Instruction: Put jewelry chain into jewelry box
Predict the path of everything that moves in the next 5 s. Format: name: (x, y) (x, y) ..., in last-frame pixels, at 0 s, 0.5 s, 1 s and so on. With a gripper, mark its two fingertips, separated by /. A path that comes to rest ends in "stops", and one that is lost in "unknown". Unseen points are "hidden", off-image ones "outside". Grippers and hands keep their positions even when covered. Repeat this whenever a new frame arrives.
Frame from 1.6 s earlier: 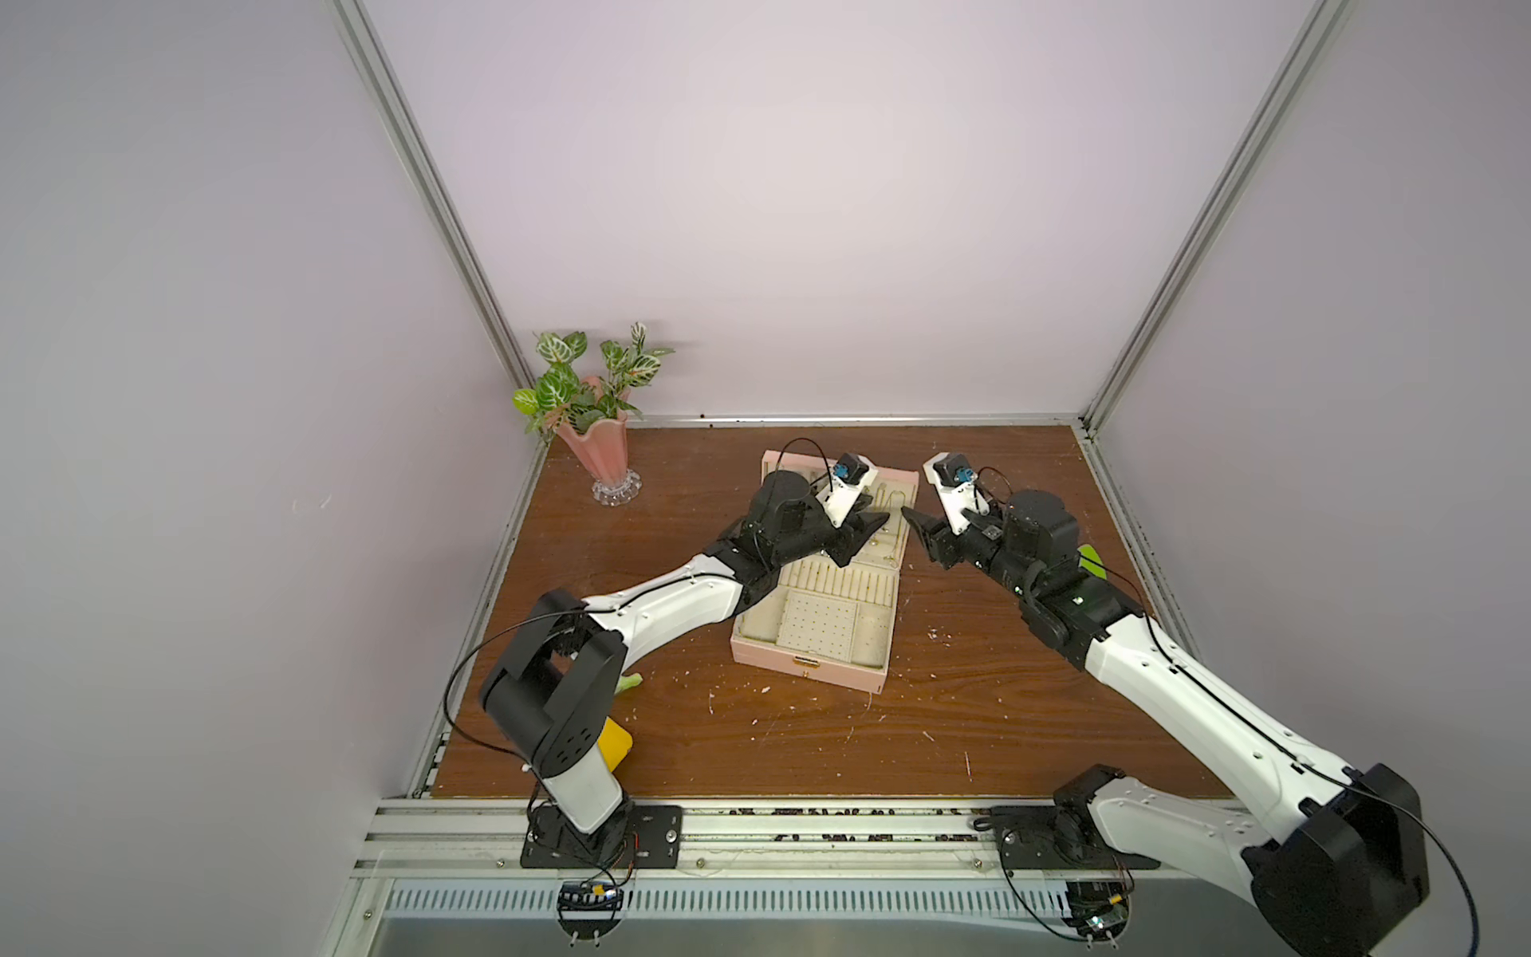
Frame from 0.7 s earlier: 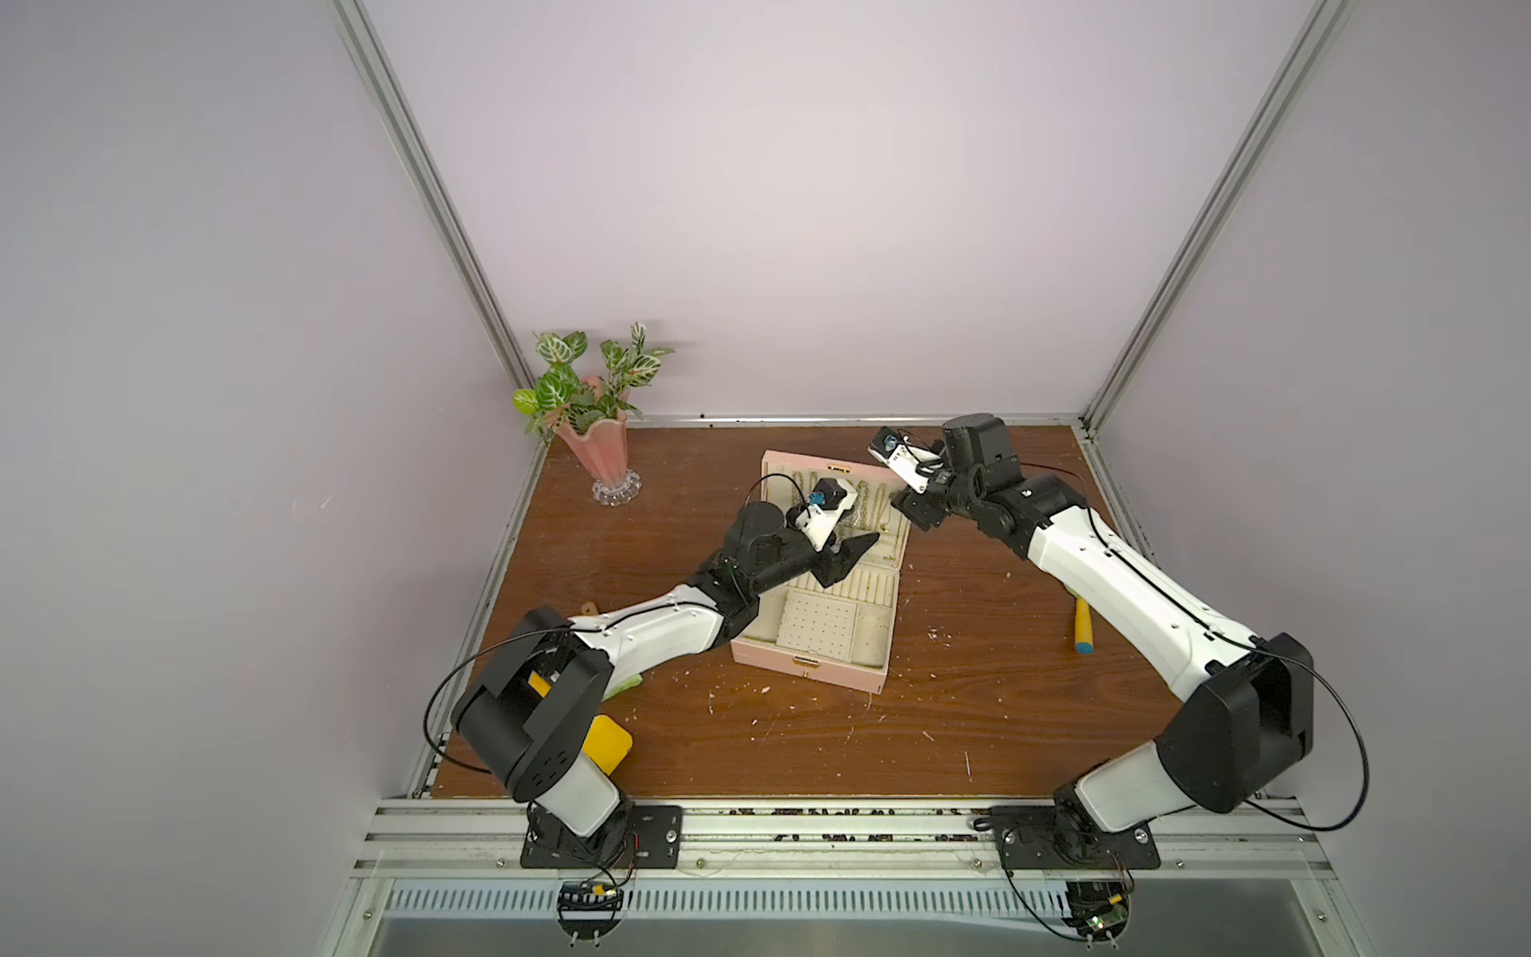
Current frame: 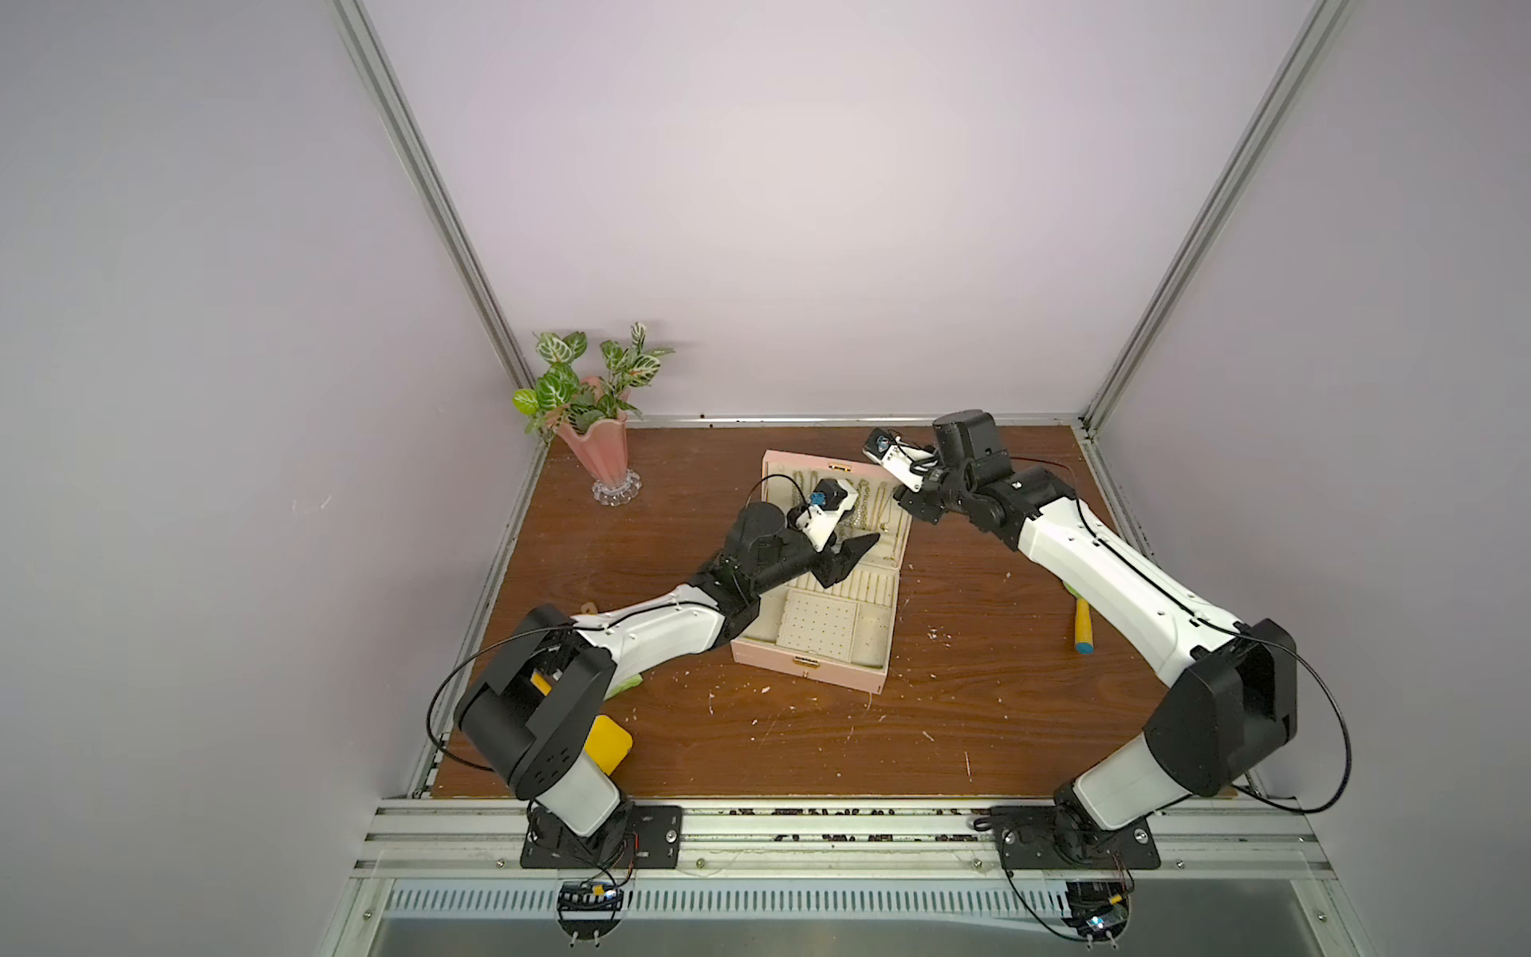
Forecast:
robot's left gripper: (853, 510)/(876, 536) (852, 511)/(875, 537) (846, 517)/(869, 542) (833, 510)/(853, 535) (884, 537)/(892, 556) (881, 533)/(887, 548) (870, 527)/(876, 540) stops
robot's right gripper: (898, 486)/(913, 462) (903, 479)/(912, 464) (902, 476)/(911, 463) (905, 475)/(937, 443) (931, 536)/(971, 512) (926, 555)/(963, 535) stops

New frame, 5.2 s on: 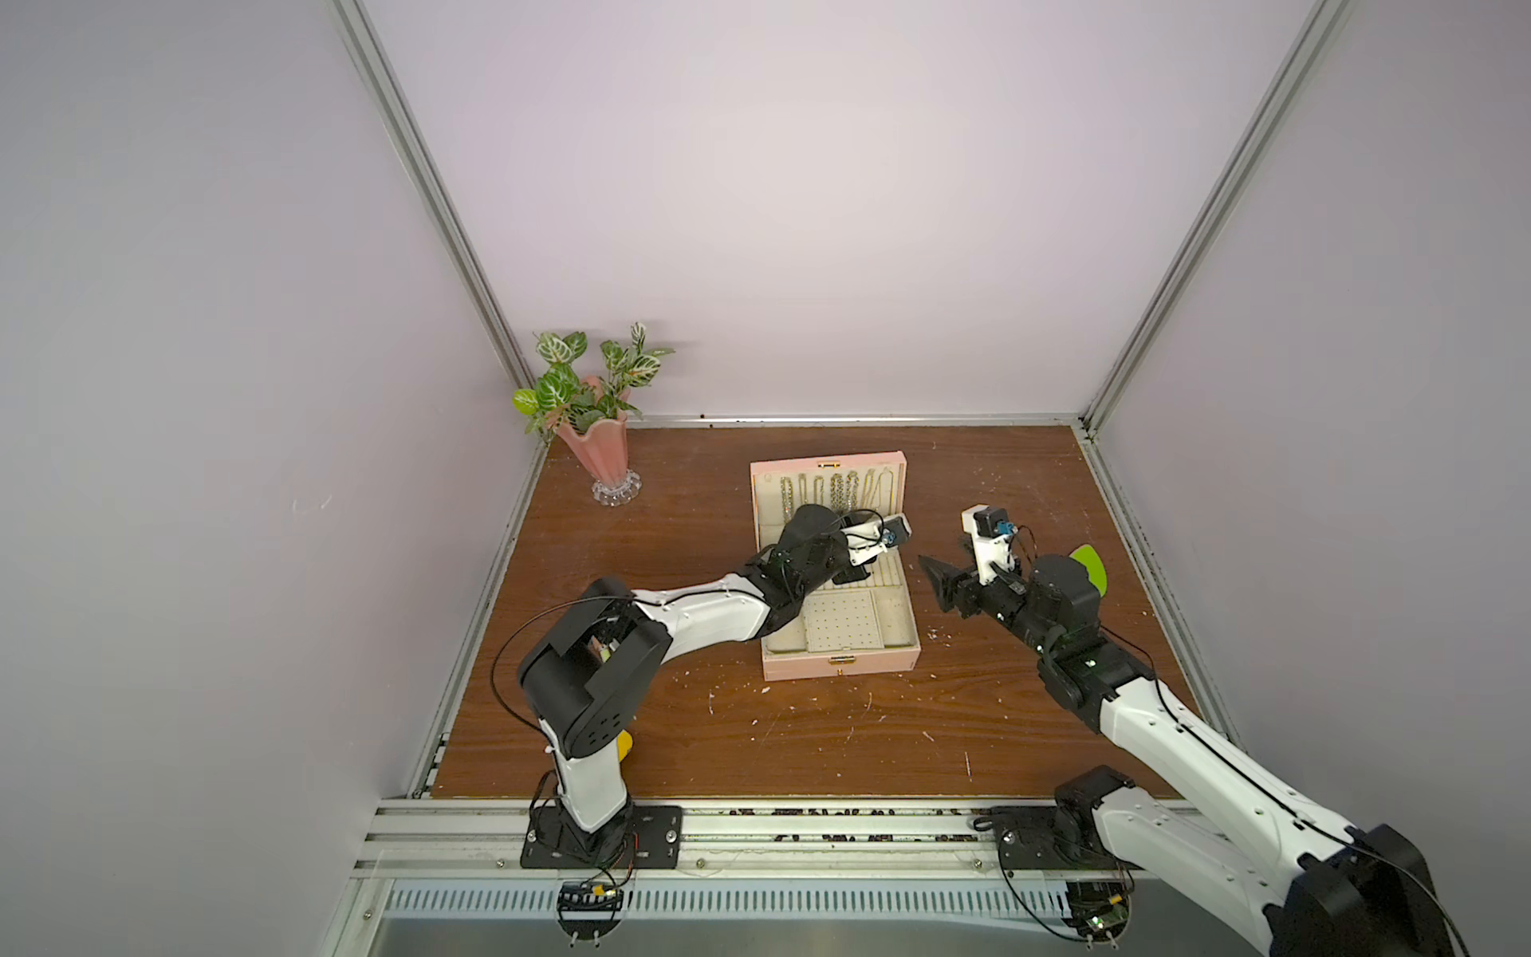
robot's right gripper: (920, 556)/(955, 538) (922, 569)/(958, 551) (924, 572)/(960, 554) (925, 572)/(961, 555) (925, 572)/(961, 555) (927, 573)/(963, 555) (925, 574)/(961, 557) (906, 567)/(930, 561) (867, 541)/(879, 550) (863, 517)/(872, 529) (859, 510)/(867, 522)

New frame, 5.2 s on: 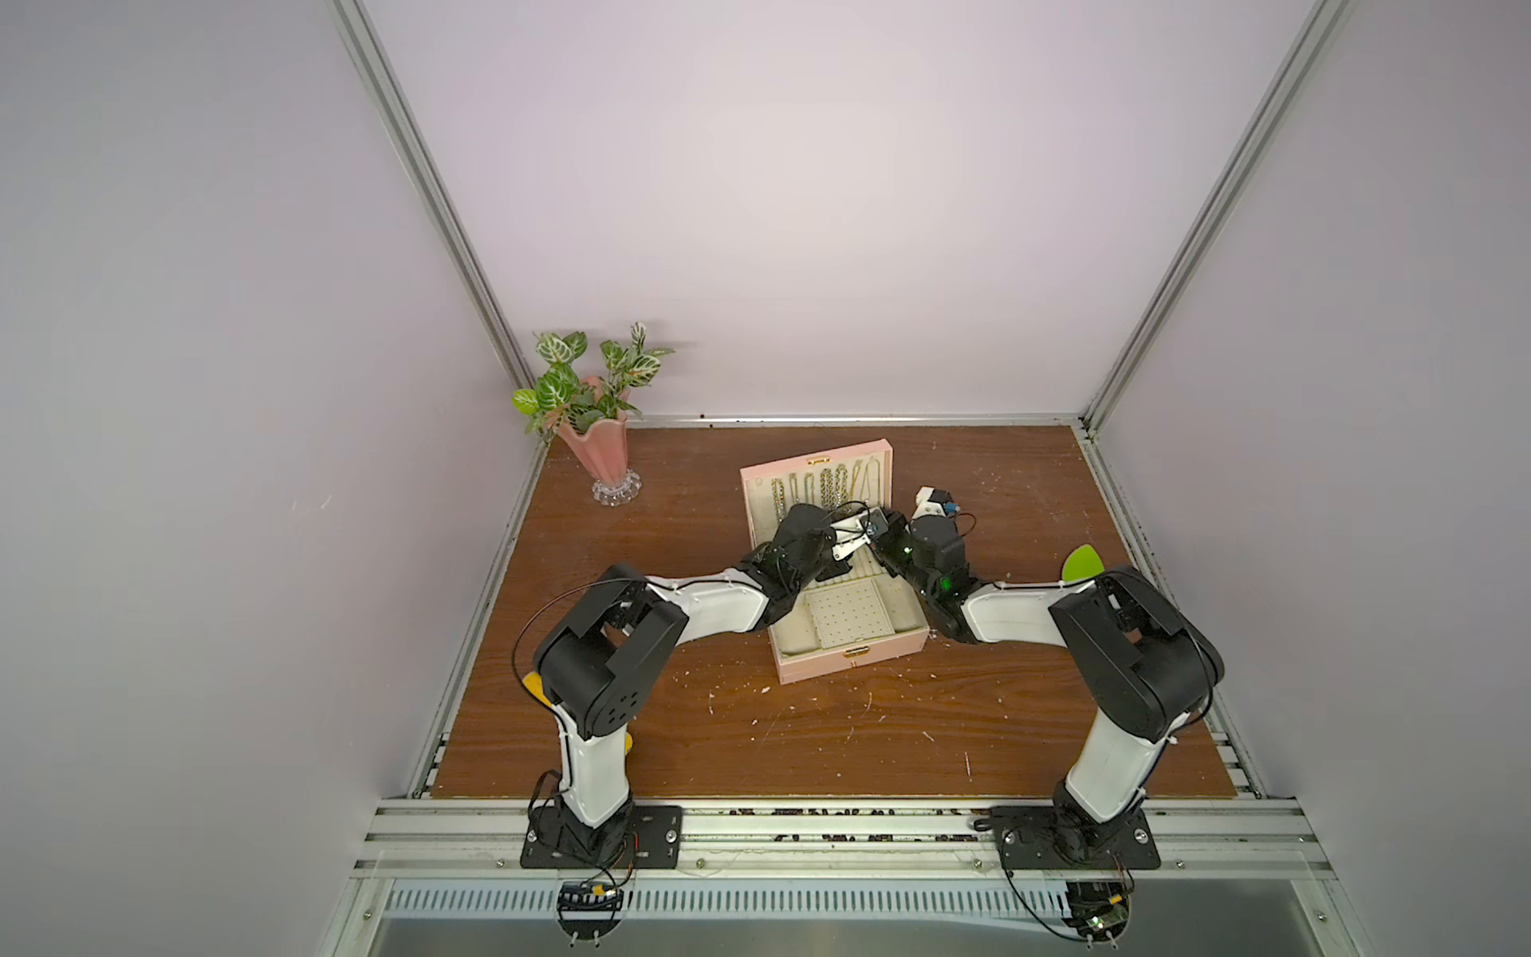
robot's right gripper: (858, 510)/(862, 518) (861, 514)/(861, 514) (866, 520)/(866, 520) (867, 521)/(867, 521) (866, 522)/(866, 522) (871, 516)/(874, 521) (883, 520)/(894, 524) (871, 515)/(881, 517) (864, 496)/(873, 497) stops

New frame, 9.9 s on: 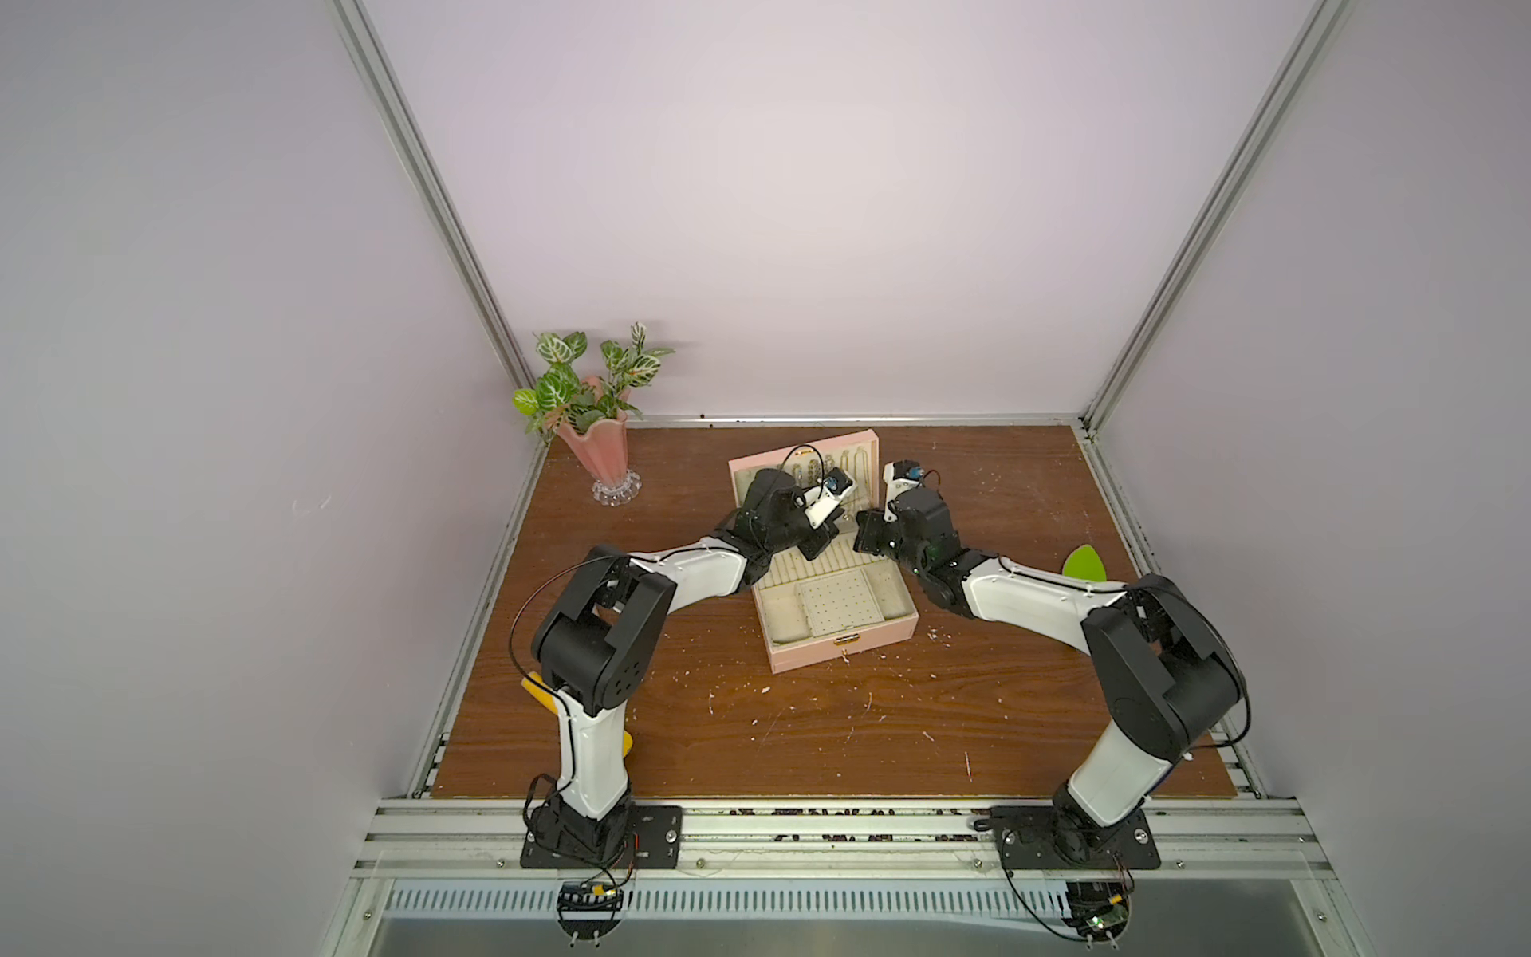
robot's right gripper: (856, 514)/(857, 514) (871, 490)/(885, 492) (862, 489)/(868, 489) (861, 486)/(868, 486) (859, 487)/(870, 489) (864, 493)/(864, 493) (869, 496)/(873, 496) (862, 498)/(872, 500) (860, 498)/(868, 499) (867, 491)/(867, 491) (868, 471)/(868, 471)

